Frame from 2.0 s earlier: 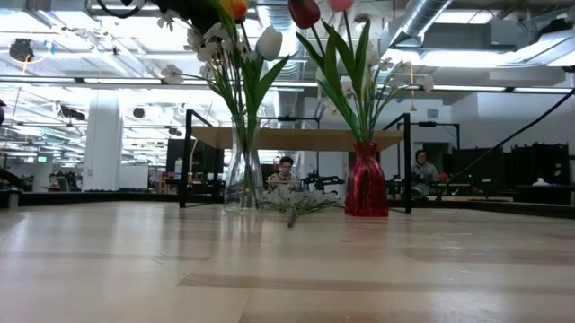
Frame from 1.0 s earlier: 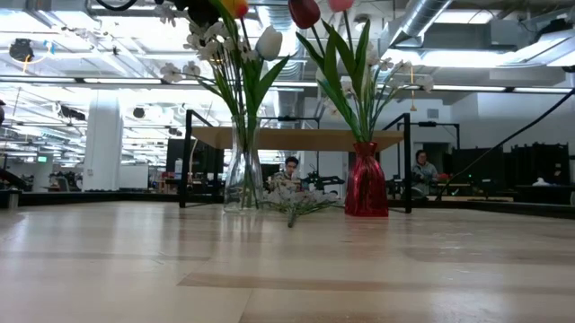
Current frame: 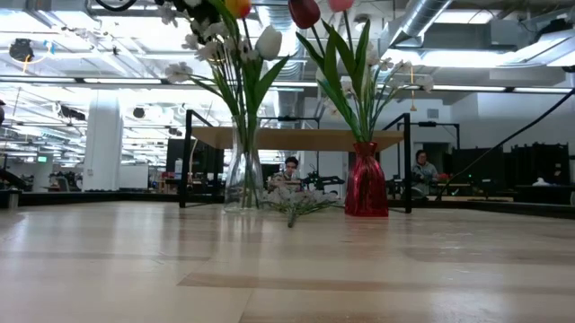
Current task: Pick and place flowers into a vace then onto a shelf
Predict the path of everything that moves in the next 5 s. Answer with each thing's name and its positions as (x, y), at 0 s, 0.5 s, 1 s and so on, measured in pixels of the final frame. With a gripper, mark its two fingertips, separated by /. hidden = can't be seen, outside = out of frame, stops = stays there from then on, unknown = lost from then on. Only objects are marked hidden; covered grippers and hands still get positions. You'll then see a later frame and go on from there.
white blossom bunch: (225, 75) (225, 76) (225, 78) (224, 80) (223, 83) stops
robot's left gripper: (239, 4)/(238, 2) (244, 13)/(243, 11) (249, 26)/(248, 25) (251, 32)/(250, 31) (249, 30)/(246, 20) (236, 23)/(232, 6) outside outside outside outside outside
robot's right gripper: outside outside outside outside outside outside outside outside outside outside (266, 132)/(300, 147)

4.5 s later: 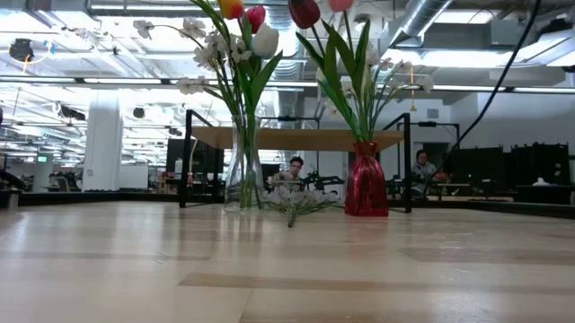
white blossom bunch: (296, 203) (296, 203) (296, 203) (296, 203) (296, 203) (297, 202) (297, 201) (297, 202) (294, 205) (296, 199) (212, 224)
robot's right gripper: outside (266, 132)/(300, 147) (272, 194)/(304, 202) (271, 199)/(297, 202) (274, 207)/(299, 209) (282, 231)/(306, 234) (306, 240)/(309, 240) (313, 240)/(313, 240) (310, 239)/(311, 239) (354, 170)/(355, 170) outside

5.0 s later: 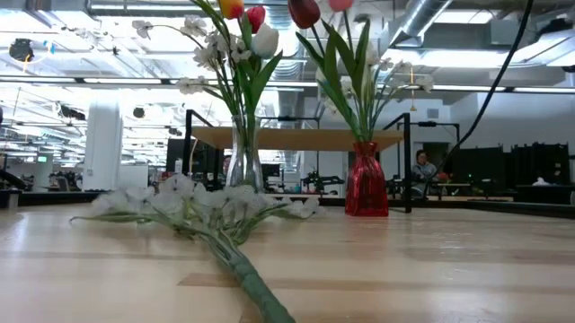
white blossom bunch: (212, 224) (212, 224) (212, 224) (219, 224) (226, 224) (312, 222) (352, 218) (355, 217) (352, 218) (348, 219) (303, 221)
robot's right gripper: outside outside (195, 54)/(267, 93) (150, 179)/(234, 216) (271, 312)/(311, 321) (417, 291)/(418, 291) (501, 166)/(502, 166) (514, 159)/(521, 159) (497, 277)/(534, 252) outside outside

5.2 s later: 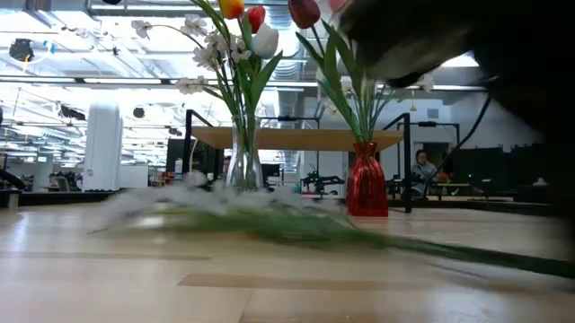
white blossom bunch: (274, 222) (139, 63) hidden hidden hidden hidden hidden hidden hidden hidden hidden

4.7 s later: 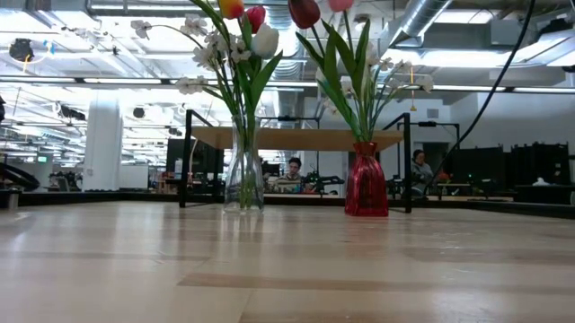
white blossom bunch: hidden hidden hidden hidden hidden hidden hidden (422, 4) (435, 23) (434, 25) hidden
robot's right gripper: outside outside outside outside outside outside outside outside outside (424, 2)/(424, 2) outside

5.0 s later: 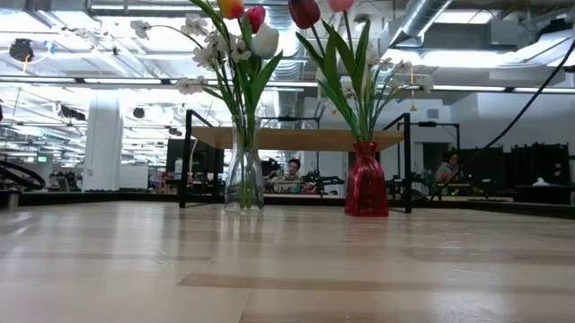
white blossom bunch: hidden hidden (415, 17) (419, 27) (403, 31) (396, 37) (385, 46) (380, 54) (377, 61) (375, 69) (374, 76)
robot's right gripper: outside outside outside outside outside (391, 7)/(391, 7) (373, 30)/(373, 30) (367, 46)/(367, 46) (362, 65)/(362, 65) (355, 91)/(355, 91) (355, 98)/(355, 99)

